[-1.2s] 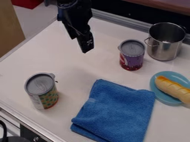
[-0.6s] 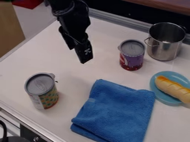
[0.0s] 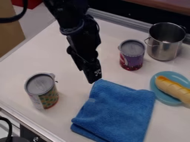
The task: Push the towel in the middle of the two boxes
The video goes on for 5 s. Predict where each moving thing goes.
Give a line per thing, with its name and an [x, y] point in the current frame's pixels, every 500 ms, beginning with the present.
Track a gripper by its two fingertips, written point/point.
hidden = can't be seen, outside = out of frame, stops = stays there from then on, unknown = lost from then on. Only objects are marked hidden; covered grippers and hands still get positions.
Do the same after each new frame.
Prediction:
blue folded towel: [116, 113] [116, 113] [116, 113] [115, 111] [108, 105] [102, 99] [97, 91] [93, 84] stops
black robot gripper: [91, 83]/[100, 79] [102, 94]/[119, 91] [107, 106]/[125, 111] [105, 109]/[121, 112] [100, 98]/[113, 100] [95, 87]/[105, 88] [88, 78]/[96, 79] [78, 69]/[86, 69] [71, 62]/[79, 61] [64, 57]/[74, 54] [60, 53]/[71, 50]

